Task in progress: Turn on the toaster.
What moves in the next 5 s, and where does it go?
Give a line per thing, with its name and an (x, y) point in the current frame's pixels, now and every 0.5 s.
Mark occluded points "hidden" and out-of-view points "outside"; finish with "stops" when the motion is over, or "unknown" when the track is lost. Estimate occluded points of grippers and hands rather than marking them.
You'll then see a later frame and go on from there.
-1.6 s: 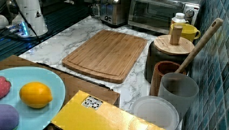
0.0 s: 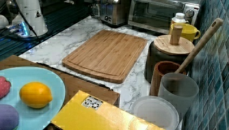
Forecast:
toaster lever: (106, 4) (106, 4) (106, 4) (106, 4) (106, 5) (106, 6) (106, 8) (106, 9) (106, 12) stops

